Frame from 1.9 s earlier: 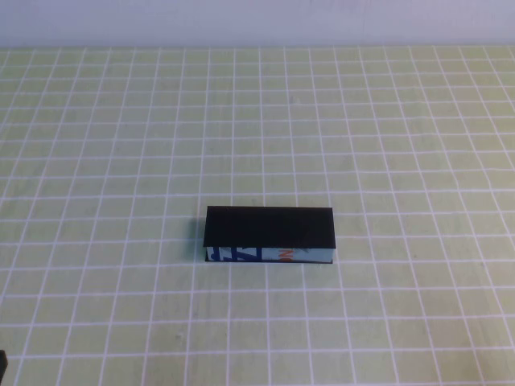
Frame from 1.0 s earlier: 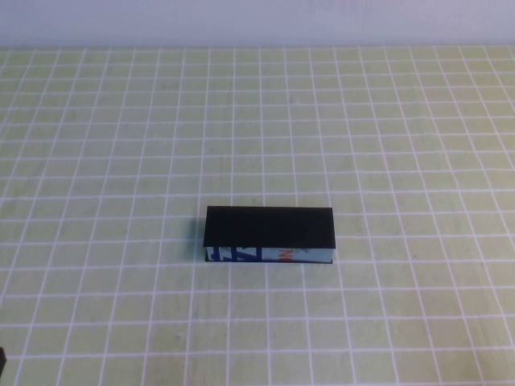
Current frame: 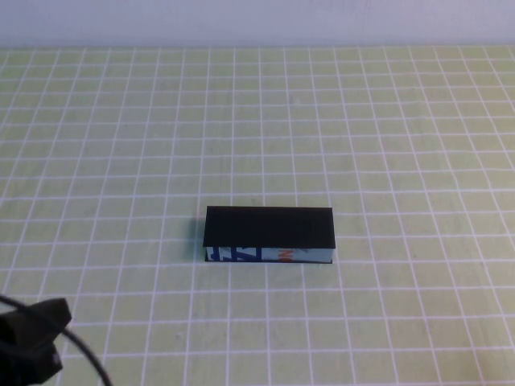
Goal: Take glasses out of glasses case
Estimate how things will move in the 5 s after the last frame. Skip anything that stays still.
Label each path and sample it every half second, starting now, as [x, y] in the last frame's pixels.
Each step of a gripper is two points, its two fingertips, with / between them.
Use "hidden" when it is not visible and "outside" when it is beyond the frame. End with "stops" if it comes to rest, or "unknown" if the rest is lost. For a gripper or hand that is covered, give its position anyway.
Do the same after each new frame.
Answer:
robot's left gripper: [61, 314]/[61, 314] [131, 196]/[131, 196] [177, 138]/[177, 138] [215, 151]/[215, 151] [227, 183]/[227, 183] [227, 191]/[227, 191] [224, 196]/[224, 196] [225, 200]/[225, 200] stops
robot's right gripper: outside outside outside outside outside outside [344, 212]/[344, 212] [274, 251]/[278, 239] [270, 254]/[276, 223] [270, 250]/[275, 219] [270, 245]/[273, 219]

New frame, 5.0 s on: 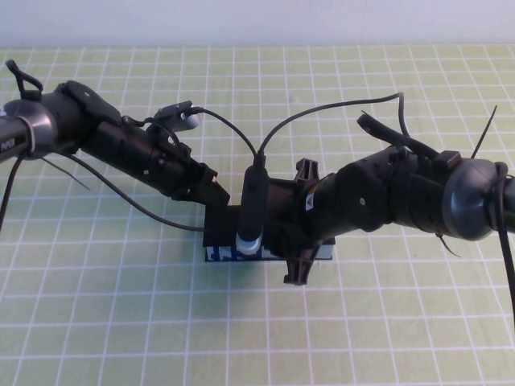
robot's left gripper: [226, 203]/[226, 203] [226, 203]/[226, 203] [226, 204]/[226, 204] [226, 203]/[226, 203] [191, 138]/[191, 138] [212, 231]/[212, 231] [220, 223]/[220, 223] [222, 218]/[222, 218] stops
robot's right gripper: [270, 245]/[273, 219] [271, 247]/[274, 221] [272, 242]/[274, 227] [273, 227]/[273, 224] [270, 220]/[271, 218] [269, 216]/[269, 215] [267, 214]/[268, 213] [266, 215]/[266, 213] [261, 209]/[270, 191] [278, 264]/[278, 264] [265, 221]/[265, 221]

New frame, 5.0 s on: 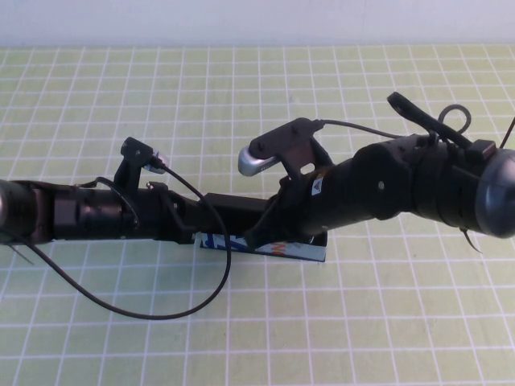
black glasses case with printed front: [265, 228] [265, 228] [265, 228] [266, 214] [266, 212] [268, 218] [267, 219] [266, 222] [266, 222] [266, 218] [266, 217]
black-framed tinted glasses: [266, 231] [266, 231] [266, 231] [266, 230] [267, 229] [269, 230] [267, 237] [266, 241] stops
robot's left gripper: [222, 217]/[222, 217] [223, 219]/[223, 219] [223, 219]/[223, 219] [223, 220]/[223, 220] [225, 225]/[225, 225] [232, 219]/[232, 219] [216, 198]/[216, 198] [215, 194]/[215, 194] [219, 195]/[219, 195] [225, 197]/[225, 197] [226, 200]/[226, 200]
robot's right gripper: [265, 221]/[265, 221] [282, 196]/[282, 196] [275, 240]/[275, 240] [269, 210]/[269, 210] [283, 178]/[283, 178] [279, 188]/[279, 188] [277, 195]/[277, 195] [265, 210]/[266, 210] [263, 234]/[266, 215] [261, 243]/[264, 224] [262, 246]/[264, 226]

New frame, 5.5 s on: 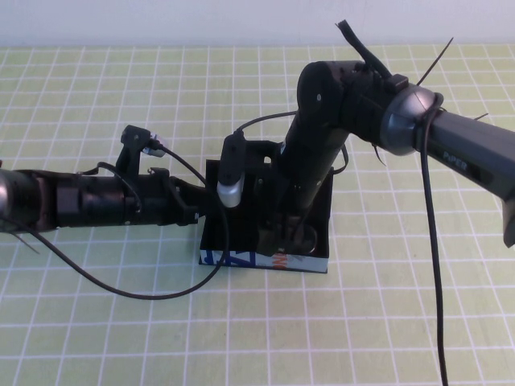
black-framed tinted glasses: [266, 241] [266, 241] [266, 241] [266, 241] [273, 217] [280, 192] [286, 168] [345, 171] [404, 174] [415, 218] [411, 229]
robot's left gripper: [226, 200]/[226, 200] [226, 204]/[226, 204] [226, 204]/[226, 204] [226, 204]/[226, 204] [226, 204]/[226, 204] [227, 205]/[227, 205] [226, 180]/[226, 180] [223, 177]/[223, 177] [221, 178]/[221, 178] stops
robot's right gripper: [262, 249]/[264, 230] [258, 239]/[260, 215] [262, 239]/[264, 214] [262, 248]/[264, 225] [264, 243]/[265, 232] [265, 236]/[266, 233] [274, 165]/[274, 164] [352, 99]/[354, 98] [394, 160]/[396, 160] [408, 203]/[409, 204] [398, 208]/[418, 212]

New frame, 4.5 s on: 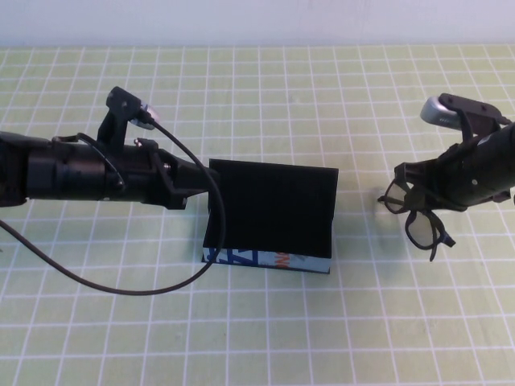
black-framed tinted glasses: [415, 218] [411, 229] stops
robot's left gripper: [218, 180]/[218, 180] [218, 179]/[218, 179] [190, 114]/[190, 114] [86, 152]/[86, 152] outside outside outside outside outside outside outside
robot's right gripper: [408, 203]/[409, 204] [398, 208]/[418, 212] [438, 185]/[444, 186] outside outside outside outside outside outside stops

